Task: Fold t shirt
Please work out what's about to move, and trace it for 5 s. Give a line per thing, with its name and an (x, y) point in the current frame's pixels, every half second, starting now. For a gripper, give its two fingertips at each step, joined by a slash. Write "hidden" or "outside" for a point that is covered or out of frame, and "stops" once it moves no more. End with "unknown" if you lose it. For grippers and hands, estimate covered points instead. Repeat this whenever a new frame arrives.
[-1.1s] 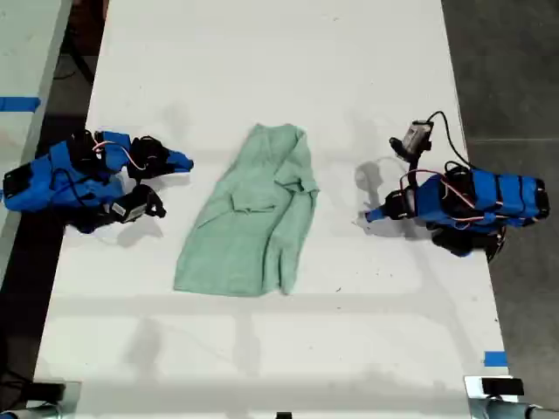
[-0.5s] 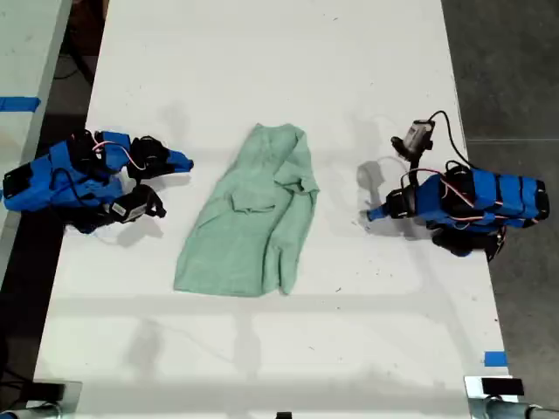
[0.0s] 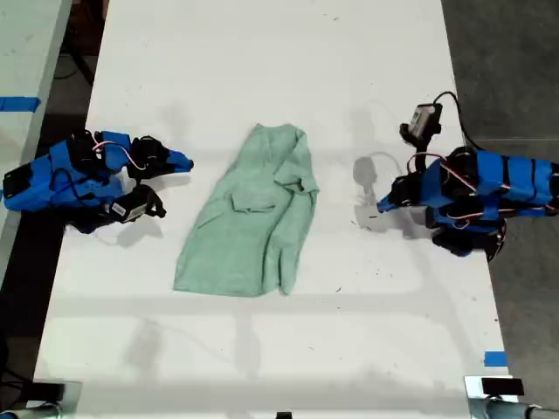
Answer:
green t-shirt: (252, 219) (252, 219) (248, 221) (250, 222) (273, 229) (265, 232) (255, 233) stops
robot's right gripper: (388, 208)/(385, 208) (331, 213)/(310, 217) (314, 239)/(299, 243) (314, 247)/(312, 247) (338, 238)/(337, 238) (305, 231)/(304, 232) (270, 241)/(269, 241) (269, 253)/(252, 262) (320, 219)/(307, 223) (373, 230)/(372, 230) (372, 216)/(371, 216)

